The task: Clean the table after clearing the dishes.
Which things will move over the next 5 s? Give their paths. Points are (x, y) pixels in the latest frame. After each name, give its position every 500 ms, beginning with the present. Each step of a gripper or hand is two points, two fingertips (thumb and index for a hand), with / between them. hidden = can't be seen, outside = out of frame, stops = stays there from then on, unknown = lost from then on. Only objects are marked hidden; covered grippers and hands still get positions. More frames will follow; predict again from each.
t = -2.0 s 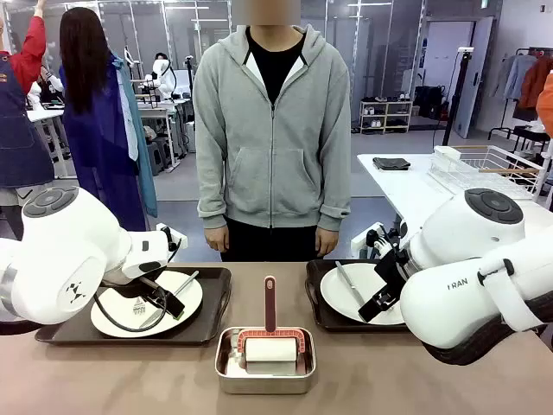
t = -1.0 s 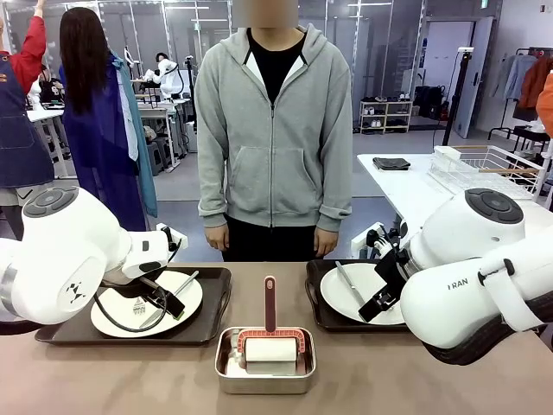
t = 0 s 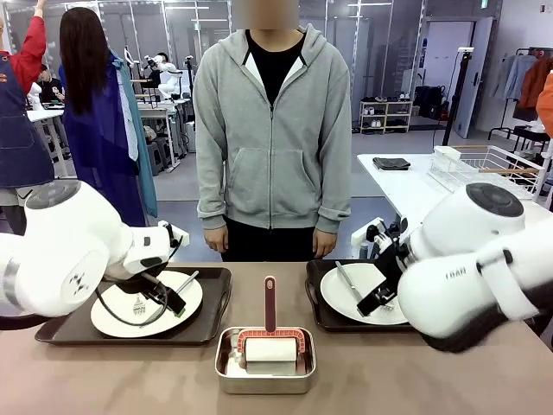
dark serving tray: (141, 306) (141, 306) (141, 306) (141, 306) (141, 306) (141, 306) (141, 306) (158, 295) (203, 266) (247, 237) (325, 203)
white plate: (147, 303) (147, 303) (147, 303) (147, 303) (147, 303) (147, 303) (147, 303) (163, 292) (205, 263) (246, 234) (324, 200)
silver fork: (137, 292) (137, 292) (137, 292) (137, 292) (137, 292) (137, 292) (137, 292) (153, 282) (194, 256) (234, 231) (310, 201)
silver table knife: (169, 300) (169, 300) (169, 300) (169, 300) (169, 300) (169, 300) (169, 300) (184, 288) (221, 260) (258, 231) (320, 197)
hand on the left: (226, 248)/(222, 252) (227, 249)/(222, 253) (226, 249)/(222, 253) (226, 250)/(221, 253) (226, 250)/(221, 253) (231, 249)/(226, 253) (159, 238)/(149, 242) (118, 227)/(106, 234) (153, 220)/(148, 234) (189, 213)/(189, 234) (291, 196)/(297, 220)
hand on the right: (313, 252)/(316, 258) (313, 252)/(316, 258) (313, 252)/(316, 258) (313, 252)/(316, 258) (313, 252)/(316, 259) (319, 254)/(323, 260) (296, 251)/(294, 259) (283, 241)/(279, 252) (296, 225)/(298, 237) (309, 208)/(316, 222) (336, 180)/(347, 188)
robot's left gripper: (179, 313)/(152, 294) (172, 272)/(158, 276) (88, 254)/(96, 287) outside outside outside outside outside outside outside outside
robot's right gripper: (392, 293)/(363, 312) (394, 265)/(372, 259) (440, 274)/(424, 251) outside outside stops

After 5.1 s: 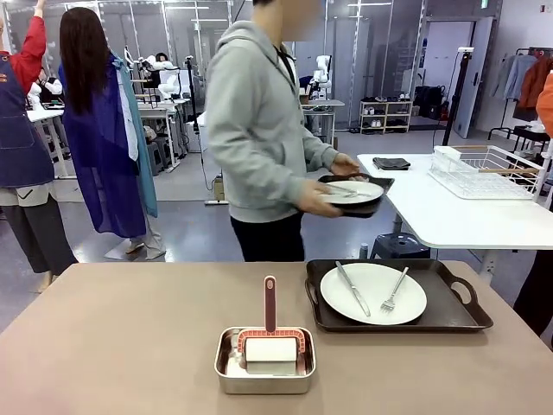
dark serving tray: (352, 195) (381, 191) (410, 187) (412, 186) stops
white plate: (350, 192) (378, 188) (406, 183) (408, 183) stops
silver fork: (336, 195) (368, 189) (400, 183) (403, 183) (405, 183) (406, 182) (406, 182) (406, 182) (406, 181) (411, 149) (413, 132)
silver table knife: (340, 188) (371, 185) (401, 181) (403, 180) stops
dark grey cloth: (391, 163) hidden hidden hidden hidden hidden (391, 163) (391, 163) (388, 158) (403, 147) (411, 140)
hand on the left: (332, 189)/(339, 214) (379, 190)/(381, 207) (427, 190)/(423, 201) (429, 189)/(429, 200) (431, 188)/(435, 198) (428, 184)/(429, 193) (422, 179)/(416, 187) (413, 179)/(408, 184) (411, 176)/(405, 182) (411, 149)/(407, 156) (410, 132)/(407, 141)
hand on the right: (346, 171)/(357, 176) outside outside outside outside outside (388, 152)/(395, 156) outside outside outside (400, 129)/(412, 131)
robot's left gripper: outside (92, 123)/(90, 141) (209, 165)/(208, 167) (242, 227)/(243, 217) (245, 232)/(246, 220) (248, 235)/(249, 223) (271, 257)/(275, 240) (272, 276)/(277, 264) (272, 293)/(276, 282) (272, 307)/(276, 295) (269, 314)/(272, 303)

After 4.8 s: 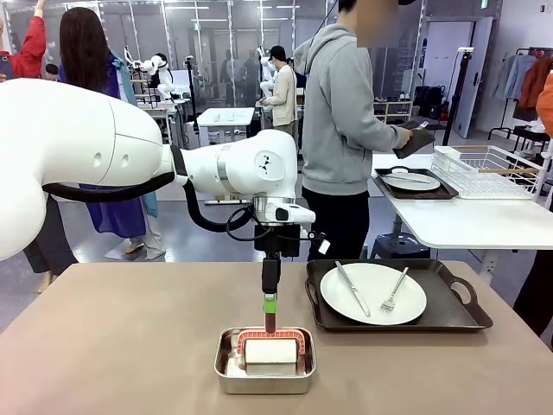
pink lint roller: (270, 334) (270, 335) (269, 333) (254, 320) (197, 295) (180, 300) (182, 302) (193, 299) (199, 305) (177, 311) (122, 312)
silver fork: (414, 131) (411, 133) (410, 133) (414, 131) (411, 132) (437, 125) (448, 143) (448, 156) stops
silver table knife: (407, 179) (407, 179) (407, 179) (407, 179) (407, 179) (407, 179) (407, 179) (407, 179) (409, 175) (411, 164) (413, 145)
dark grey cloth: (412, 140) (411, 141) (415, 142) (414, 138) (411, 141) (394, 139) (381, 141) (383, 144) (389, 150) (397, 152) (410, 146)
hand on the left: (411, 132)/(408, 141) (407, 132)/(405, 142) (405, 132)/(403, 141) (411, 130)/(409, 139) (407, 130)/(406, 140) (436, 126)/(436, 133) (449, 138)/(446, 145) (423, 163)/(417, 169) (407, 172)/(401, 178) (410, 161)/(405, 168) (413, 141)/(410, 150)
hand on the right: (398, 130)/(408, 135) (403, 128)/(417, 128) (404, 130)/(418, 131) (404, 126)/(416, 125) (400, 128)/(411, 130) outside outside outside outside outside (399, 131)/(410, 131)
robot's left gripper: (270, 311)/(274, 300) (270, 313)/(270, 311) (271, 311)/(271, 311) (260, 290)/(260, 288) (183, 240)/(181, 241) (161, 281)/(156, 286) (163, 282)/(158, 286) (174, 282)/(170, 287) (185, 290)/(181, 295) (165, 300)/(162, 306) (105, 305)/(104, 311)

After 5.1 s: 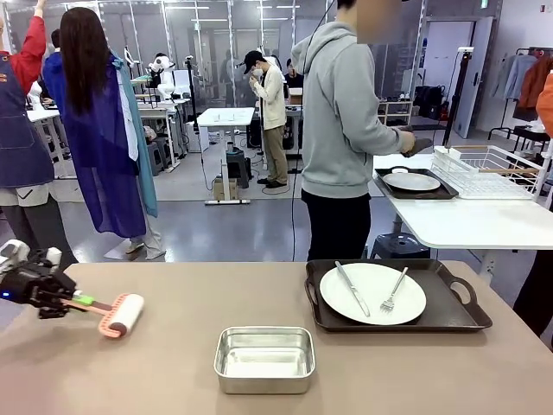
pink lint roller: (111, 312) (56, 312) (22, 297) (17, 280) (22, 283) (69, 236) (153, 190) (194, 225) (209, 238) (241, 271) (261, 306)
white plate: (411, 182) (411, 182) (411, 182) (411, 182) (411, 182) (411, 182) (411, 182) (411, 182) (411, 182) (408, 176) (406, 163)
silver table knife: (413, 142) (402, 148) (413, 141) (406, 148) (407, 140) (427, 125) (448, 122) (455, 138) (453, 148) (452, 153) (452, 153)
dark grey cloth: (413, 145) (410, 149) (409, 144) (408, 153) (405, 145) (395, 141) (384, 148) (381, 151) (386, 153) (397, 145) (412, 145)
hand on the left: (414, 137)/(410, 146) (398, 141)/(397, 150) (414, 136)/(410, 145) (402, 143)/(400, 152) (405, 137)/(403, 146) (427, 125)/(427, 133) (452, 118)/(455, 125) (462, 126)/(466, 134) (434, 160)/(438, 170) (418, 176)/(417, 184) (408, 160)/(408, 168)
robot's left gripper: (91, 305)/(90, 311) (32, 302)/(30, 308) outside outside outside (41, 208)/(38, 211) (175, 152)/(174, 151) (184, 198)/(190, 195) (184, 201)/(191, 198) (230, 239)/(236, 236) (260, 279)/(264, 276)

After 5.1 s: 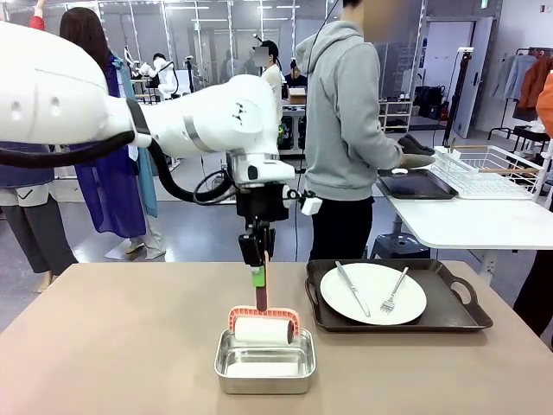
pink lint roller: (264, 312) (268, 335) stops
white plate: (406, 161) (426, 162) (416, 160) (424, 161) (427, 150) (473, 124) (497, 146) (505, 153) stops
dark grey cloth: (415, 146) (401, 152) (411, 146) (406, 151) (422, 144) (408, 156) (387, 154) (380, 155) (385, 158) (395, 162) (396, 163)
hand on the left: (405, 156)/(406, 165) (412, 155)/(416, 164) (407, 155)/(410, 164) (412, 155)/(415, 164) (419, 146)/(419, 156) (464, 126)/(464, 136) (499, 133)/(505, 140) (493, 148)/(493, 160) (430, 182)/(431, 192) (355, 216)/(364, 219) (361, 215)/(370, 217)
hand on the right: outside outside (390, 138)/(400, 143) outside (398, 138)/(410, 144) outside outside outside outside (376, 158)/(385, 161) (376, 163)/(384, 164)
robot's left gripper: (260, 285)/(264, 282) (268, 309)/(270, 307) (264, 312)/(266, 309) (261, 303)/(267, 293) (259, 297)/(265, 286) (259, 299)/(265, 288) (258, 291)/(264, 281) (179, 236)/(183, 242) (59, 268)/(69, 288) outside outside

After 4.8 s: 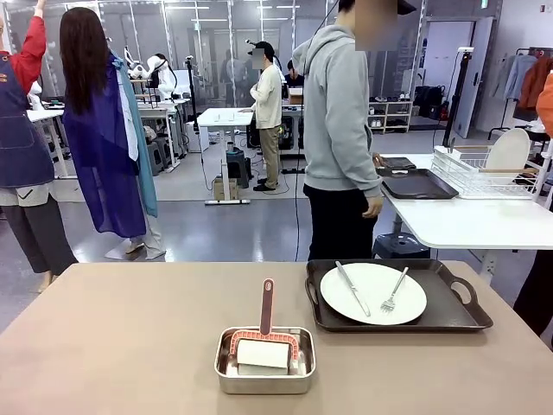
dark serving tray: (395, 296) (395, 296) (395, 296) (395, 296) (395, 296) (395, 296) (395, 296) (392, 294) (367, 271) (338, 228) (353, 201)
white plate: (373, 294) (373, 294) (373, 294) (373, 294) (373, 294) (373, 294) (373, 294) (371, 293) (349, 270) (325, 227) (349, 200)
silver fork: (395, 291) (395, 291) (395, 291) (395, 291) (395, 291) (395, 291) (395, 291) (392, 290) (369, 266) (339, 223) (354, 196)
silver table knife: (353, 289) (353, 289) (353, 289) (353, 289) (353, 289) (353, 289) (353, 289) (352, 288) (333, 268) (312, 227) (340, 202)
hand on the left: (364, 215)/(373, 217) (357, 215)/(366, 217) (350, 215)/(359, 218) (313, 220)/(314, 224) (249, 228)/(244, 233) (204, 228)/(200, 234) (250, 250)/(249, 261) (289, 264)/(287, 281) (293, 248)/(285, 270) (281, 212)/(278, 236) (325, 189)/(323, 212)
hand on the right: (376, 163)/(384, 164) outside outside outside (328, 212)/(332, 217) (302, 228)/(307, 233) (405, 250)/(414, 261) (457, 262)/(469, 276) (417, 241)/(430, 251) (368, 203)/(379, 210) (360, 177)/(370, 183)
robot's right gripper: outside outside outside outside outside outside outside outside outside outside (525, 198)/(511, 173)

